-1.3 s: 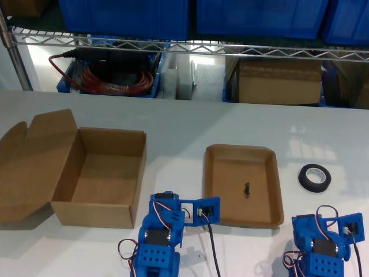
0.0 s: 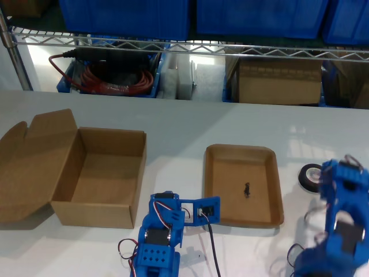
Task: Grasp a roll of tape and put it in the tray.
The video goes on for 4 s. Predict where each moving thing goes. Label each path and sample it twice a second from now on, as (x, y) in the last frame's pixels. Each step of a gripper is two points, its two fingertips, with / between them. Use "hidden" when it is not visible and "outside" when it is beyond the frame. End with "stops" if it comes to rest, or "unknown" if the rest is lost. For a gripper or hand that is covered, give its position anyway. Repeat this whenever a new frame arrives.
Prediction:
black tape roll: (315, 178) (316, 178) (318, 178) (251, 154) (236, 181) (234, 185) (233, 188) stops
right gripper: (324, 182)/(334, 185) (322, 180)/(333, 183) (321, 178)/(332, 182) (254, 156)/(264, 152) (239, 182)/(250, 177) (274, 196)/(285, 193) (303, 208)/(312, 207) (303, 214)/(311, 214) (303, 218)/(310, 218)

